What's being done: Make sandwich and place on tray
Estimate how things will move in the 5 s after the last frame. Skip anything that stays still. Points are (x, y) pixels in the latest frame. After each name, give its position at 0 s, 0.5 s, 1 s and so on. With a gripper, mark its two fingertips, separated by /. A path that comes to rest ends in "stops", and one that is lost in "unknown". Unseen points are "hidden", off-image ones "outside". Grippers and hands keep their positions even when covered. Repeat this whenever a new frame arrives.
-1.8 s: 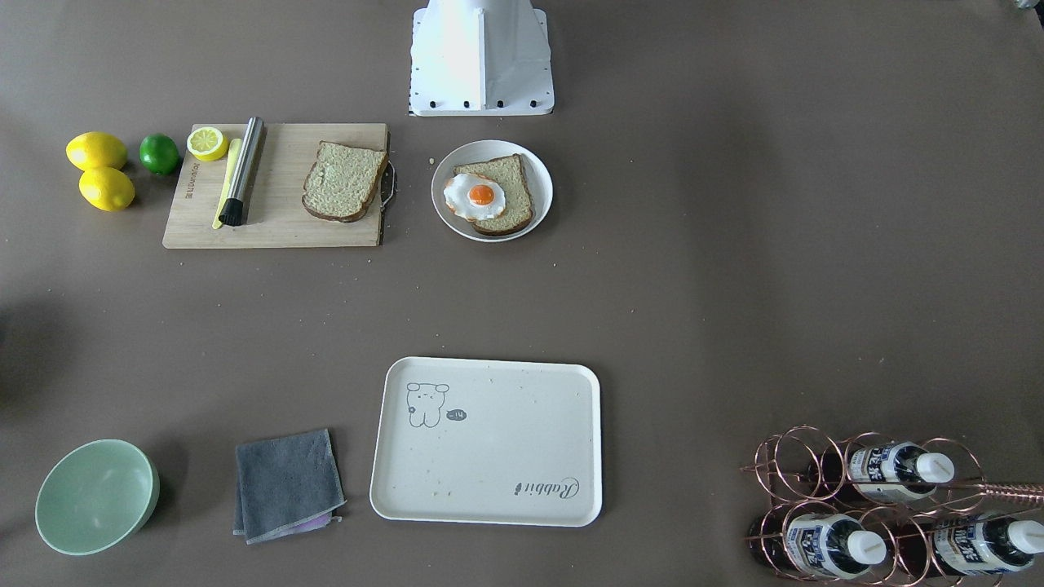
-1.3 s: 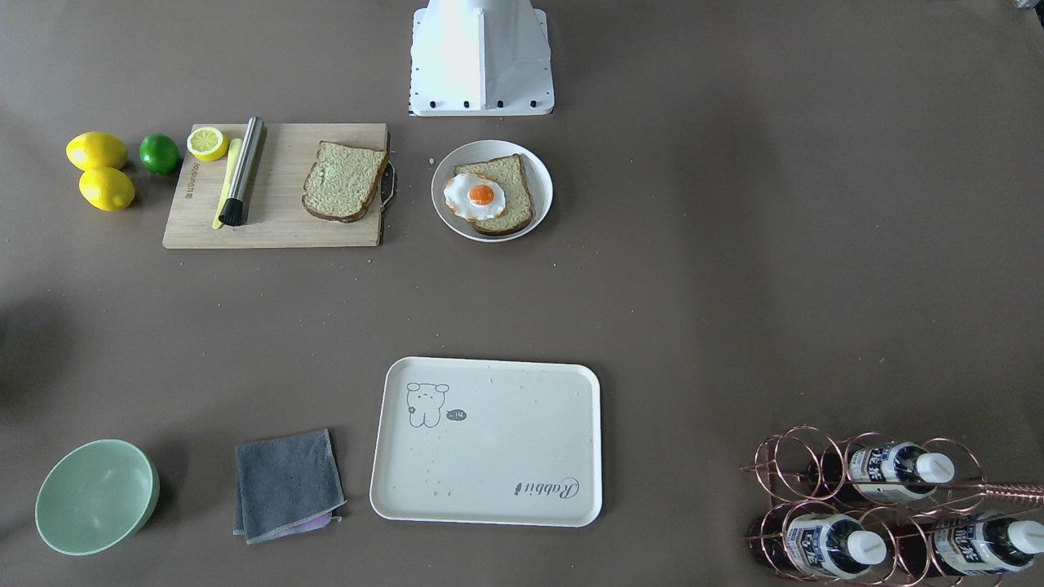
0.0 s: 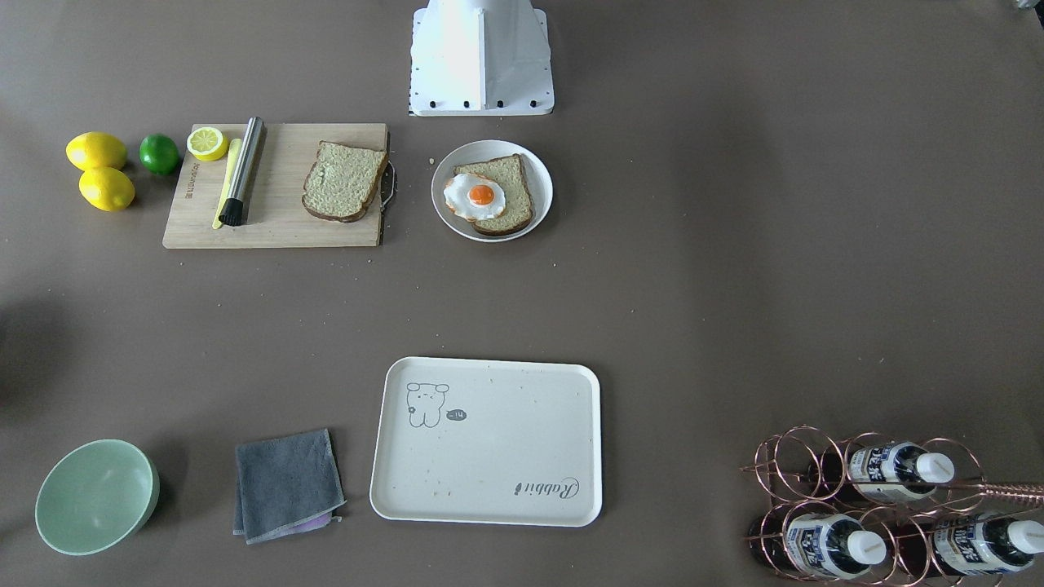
robot's left gripper: outside outside outside outside outside outside outside outside outside/(1028, 186) outside/(1022, 189) outside/(1020, 190)
robot's right gripper: outside outside outside outside outside outside outside outside outside (113, 240)/(44, 257) (267, 216)/(209, 231)

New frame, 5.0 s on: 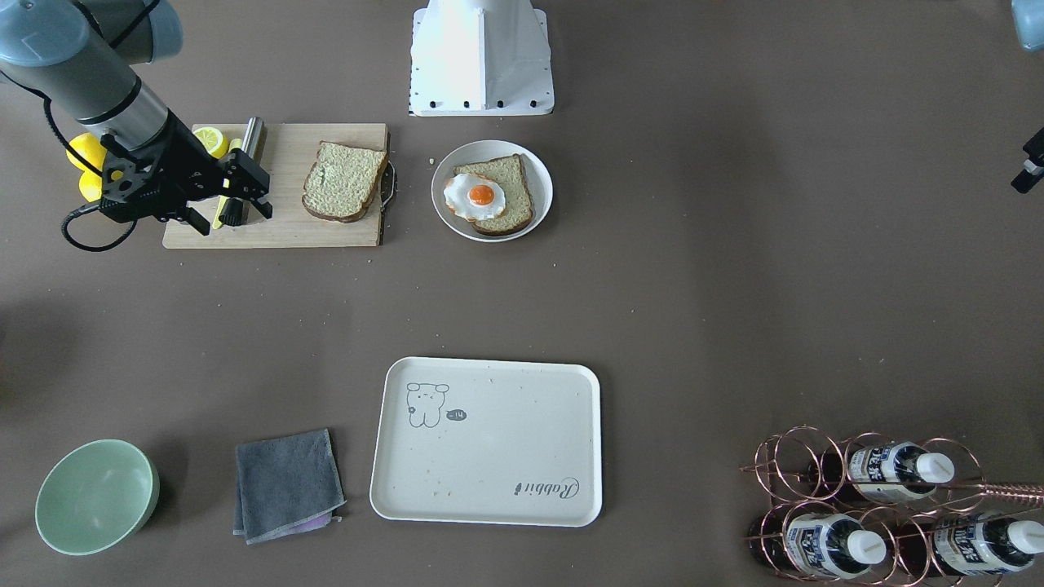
plain bread slice: (344, 181) (344, 181) (344, 181) (344, 181) (345, 182) (345, 182) (355, 178) (378, 166) (430, 168) (485, 172) (492, 177)
robot's right gripper: (270, 214)/(213, 230) (308, 184)/(258, 195) (328, 173)/(280, 180) (332, 171)/(287, 177) (336, 170)/(296, 176) (324, 175)/(314, 177) (318, 174)/(313, 175) (345, 157)/(342, 158) (448, 152)/(445, 154) (469, 161)/(466, 162) (465, 172)/(462, 173)

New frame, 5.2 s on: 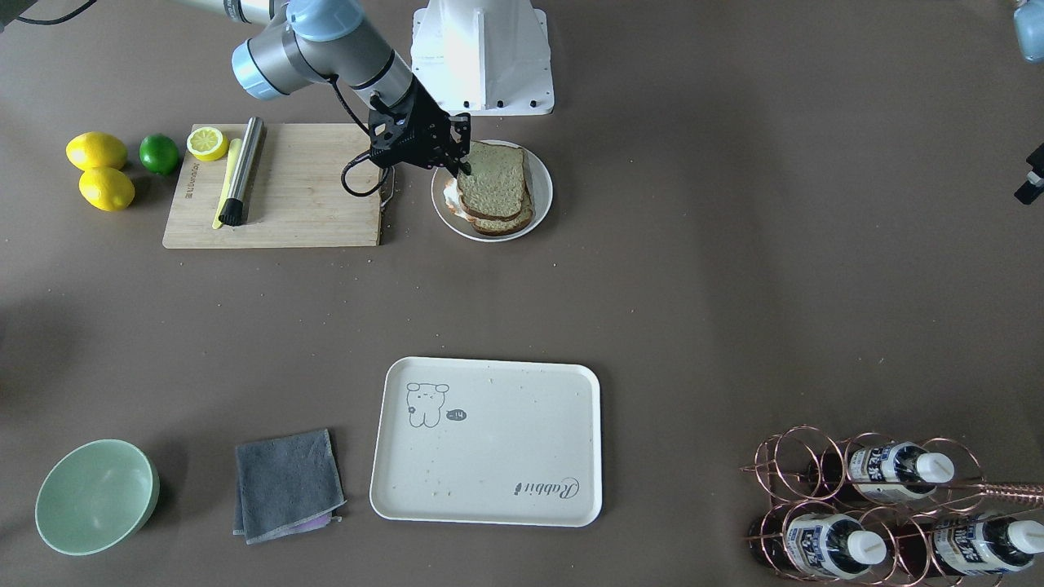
plain bread slice: (491, 179) (490, 180) (490, 182) (489, 183) (489, 183) (489, 183) (489, 183) (488, 183) (483, 185) (477, 186) (474, 201)
bread slice with fried egg: (491, 194) (491, 194) (491, 194) (491, 194) (491, 194) (491, 194) (491, 194) (490, 195) (486, 197) (481, 199) (479, 215)
robot's left gripper: outside/(1024, 201) outside/(1019, 201) (966, 217)/(922, 209) (824, 210)/(784, 202) (732, 191)/(689, 184) (665, 184)/(618, 177) (590, 186)/(544, 182) (575, 186)/(535, 184) (558, 187)/(528, 185) (543, 189)/(534, 189) (533, 188)/(531, 188)
robot's right gripper: (465, 173)/(460, 175) (470, 176)/(442, 186) (450, 177)/(402, 195) (385, 205)/(335, 217) (362, 216)/(312, 226) (357, 222)/(307, 230) (354, 226)/(304, 233) (356, 230)/(305, 237) (359, 230)/(309, 237) stops

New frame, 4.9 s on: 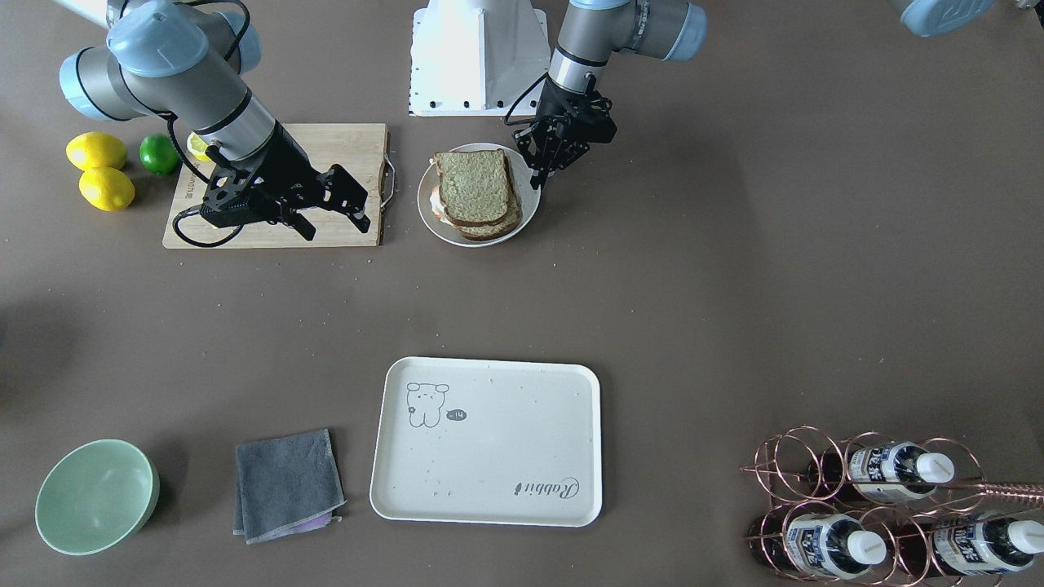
plain bread slice: (473, 187) (479, 243) (484, 298) (486, 404) (493, 434) (493, 441) stops
round white plate: (480, 194) (484, 250) (489, 306) (495, 412) (502, 443) stops
bread slice with fried egg: (478, 201) (483, 257) (489, 314) (495, 419) (502, 448) stops
robot's left gripper: (536, 189)/(535, 189) (532, 202)/(531, 202) (552, 278)/(550, 278) (552, 370)/(551, 371) (557, 401)/(556, 402) (562, 405)/(556, 410) (612, 389)/(570, 417) (681, 300)/(630, 319) (795, 240)/(729, 257) (991, 226)/(908, 236) outside
robot's right gripper: (365, 229)/(315, 237) (360, 227)/(310, 235) (321, 219)/(271, 228) (302, 220)/(251, 230) (301, 224)/(250, 234) (300, 228)/(249, 238) (304, 229)/(253, 239) (268, 247)/(213, 256) (154, 277)/(83, 288) outside outside

